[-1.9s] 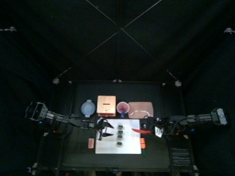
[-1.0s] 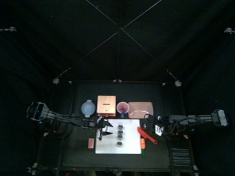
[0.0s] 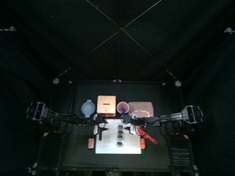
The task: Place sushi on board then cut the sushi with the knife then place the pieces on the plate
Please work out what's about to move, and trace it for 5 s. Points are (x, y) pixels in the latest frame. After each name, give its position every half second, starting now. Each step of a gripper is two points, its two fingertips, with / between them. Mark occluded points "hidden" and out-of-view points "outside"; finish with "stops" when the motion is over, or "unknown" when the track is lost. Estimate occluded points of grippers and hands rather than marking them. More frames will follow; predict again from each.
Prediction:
dark green sushi piece: (120, 127) (120, 127) (121, 127) (126, 123) (131, 119) hidden hidden hidden (135, 111) stops
dark green sushi piece: (120, 132) (120, 132) (120, 132) (120, 132) (120, 132) (120, 132) (120, 132) (120, 132) (120, 132) (123, 130) (136, 118)
right gripper: (124, 123)/(123, 128) (122, 124)/(121, 129) (121, 124)/(120, 129) (125, 121)/(124, 125) (130, 117)/(129, 121) (130, 118)/(128, 122) (129, 118)/(128, 123) (125, 123)/(125, 127) (121, 128)/(121, 133) (123, 128)/(123, 132) (136, 116)/(135, 119)

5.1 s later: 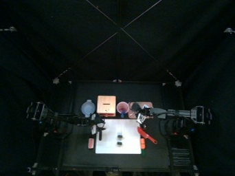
dark green sushi piece: (120, 137) (120, 137) (120, 137) (120, 137) (120, 137) (122, 135) (131, 124) (141, 111) (143, 107) stops
right gripper: (139, 114)/(137, 117) (142, 111)/(140, 114) (139, 110)/(137, 114) (126, 124)/(126, 129) (121, 133)/(121, 138) (121, 133)/(122, 137) (131, 123)/(130, 126) (142, 109)/(140, 112) (144, 105)/(141, 109) (139, 108)/(137, 112) (124, 132)/(124, 137)

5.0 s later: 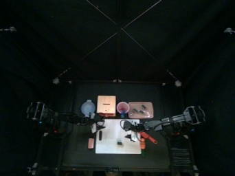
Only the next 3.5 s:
dark green sushi piece: (120, 144) (120, 144) (120, 144) (127, 131) (144, 111) (149, 108) stops
right gripper: (124, 132)/(124, 137) (119, 139)/(120, 144) (119, 142)/(120, 145) (127, 129)/(127, 133) (144, 109)/(142, 112) (150, 106)/(148, 109) (150, 105)/(147, 108) (149, 104)/(146, 107)

